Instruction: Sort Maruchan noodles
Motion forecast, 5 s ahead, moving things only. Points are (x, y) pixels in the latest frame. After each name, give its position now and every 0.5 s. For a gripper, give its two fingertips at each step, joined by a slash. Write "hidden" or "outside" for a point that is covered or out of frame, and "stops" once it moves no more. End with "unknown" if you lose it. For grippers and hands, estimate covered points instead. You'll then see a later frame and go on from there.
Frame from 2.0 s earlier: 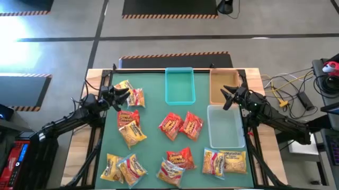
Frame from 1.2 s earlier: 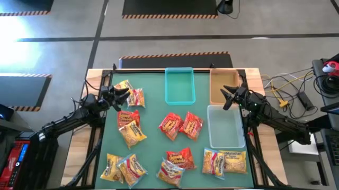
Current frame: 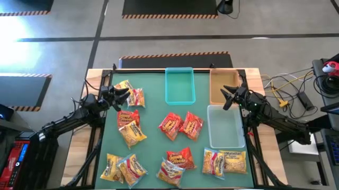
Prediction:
robot's left gripper: (129, 89)/(130, 93) (129, 89)/(130, 93) (129, 89)/(130, 93) (128, 88)/(129, 91) (128, 88)/(129, 90) (126, 85)/(126, 86) (126, 86)/(126, 86) (126, 86)/(126, 85) (129, 86)/(130, 86) (136, 91)/(138, 92) (131, 100)/(135, 101)
robot's right gripper: (219, 90)/(222, 88) (219, 90)/(222, 88) (219, 90)/(222, 88) (219, 90)/(222, 88) (219, 90)/(222, 88) (219, 90)/(222, 88) (219, 90)/(222, 88) (219, 90)/(222, 88) (220, 89)/(222, 86) (221, 85)/(223, 84) (228, 79)/(230, 79)

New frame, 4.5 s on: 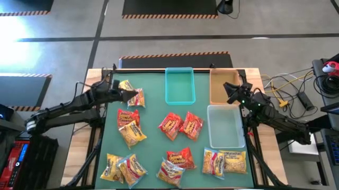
robot's left gripper: (136, 92)/(138, 93) (131, 100)/(135, 101) (133, 109)/(137, 110) (139, 107)/(143, 108) (143, 106)/(146, 106) (146, 106)/(150, 107) (145, 115)/(149, 116) (146, 116)/(150, 118) (153, 117)/(156, 120) (161, 119)/(164, 122) (161, 117)/(165, 120)
robot's right gripper: (221, 85)/(223, 84) (229, 79)/(230, 79) (236, 75)/(237, 76) (235, 73)/(235, 73) (231, 74)/(230, 75) (231, 74)/(231, 75) (224, 76)/(224, 76) (203, 83)/(205, 83) (190, 104)/(192, 103) (186, 120)/(188, 118) (180, 128)/(182, 127)

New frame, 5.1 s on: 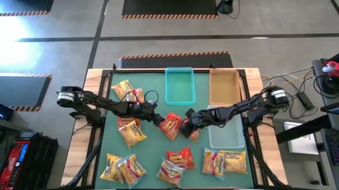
robot's left gripper: (161, 117)/(165, 120) (159, 116)/(163, 119) (161, 118)/(164, 121) (161, 119)/(164, 122) (162, 120)/(165, 123) (166, 120)/(168, 123) (166, 118)/(169, 122) (170, 120)/(173, 124) (172, 125)/(175, 129) (172, 127)/(173, 129) (174, 120)/(175, 122)

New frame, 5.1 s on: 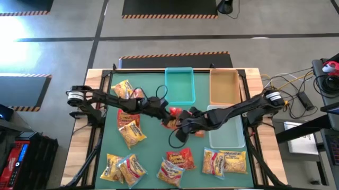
red Maruchan noodle packet: (174, 118) (178, 95) (177, 84) (175, 76) (174, 71) (173, 69) (173, 70) (172, 72) stops
red Maruchan noodle packet: (195, 125) (195, 125) (195, 125) (195, 125) (195, 125) (195, 125) (195, 125) (195, 125) (195, 125) (195, 125) (189, 124)
robot's left gripper: (174, 116)/(176, 118) (177, 92)/(179, 94) (169, 72)/(172, 74) (174, 71)/(176, 74) (173, 68)/(174, 71) (171, 66)/(172, 71) (171, 64)/(173, 69) (171, 67)/(172, 72) (172, 67)/(175, 71) (172, 91)/(174, 95) (167, 104)/(169, 109)
robot's right gripper: (177, 125)/(179, 122) (182, 122)/(184, 119) (186, 106)/(189, 103) (188, 96)/(191, 93) (188, 96)/(191, 94) (188, 96)/(191, 94) (187, 98)/(190, 96) (189, 102)/(192, 99) (198, 114)/(200, 111) (201, 125)/(203, 122) (192, 128)/(194, 125)

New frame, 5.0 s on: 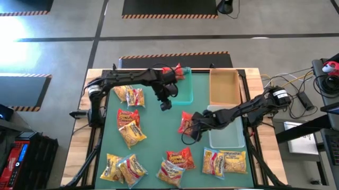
robot's left gripper: (167, 104)/(169, 109) (164, 112)/(167, 116) (174, 117)/(177, 120) (176, 121)/(180, 124) (178, 120)/(182, 122) (176, 119)/(180, 122) (173, 121)/(177, 123) (173, 117)/(177, 120) (176, 118)/(180, 122) (173, 116)/(177, 119) (174, 119)/(178, 122)

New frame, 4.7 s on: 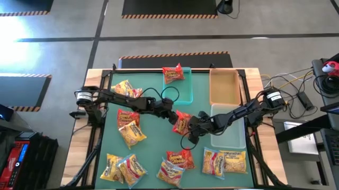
red Maruchan noodle packet: (183, 123) (183, 123) (183, 123) (184, 124) (189, 120) (192, 97) (178, 81) (174, 78) (173, 79) (174, 81) (175, 84)
robot's left gripper: (173, 114)/(177, 117) (178, 120)/(181, 123) (179, 123)/(183, 125) (180, 124)/(182, 125) (186, 120)/(188, 121) (188, 95)/(190, 97) (173, 77)/(174, 79) (170, 77)/(171, 79) (169, 74)/(170, 77) (169, 65)/(172, 70) (175, 80)/(178, 85)
robot's right gripper: (192, 130)/(193, 127) (192, 130)/(193, 127) (192, 130)/(193, 127) (191, 128)/(192, 125) (191, 123)/(192, 120) (192, 123)/(193, 119) (192, 116)/(193, 113) (192, 111)/(194, 108) (191, 111)/(194, 108) (191, 111)/(194, 108) (190, 119)/(192, 116)

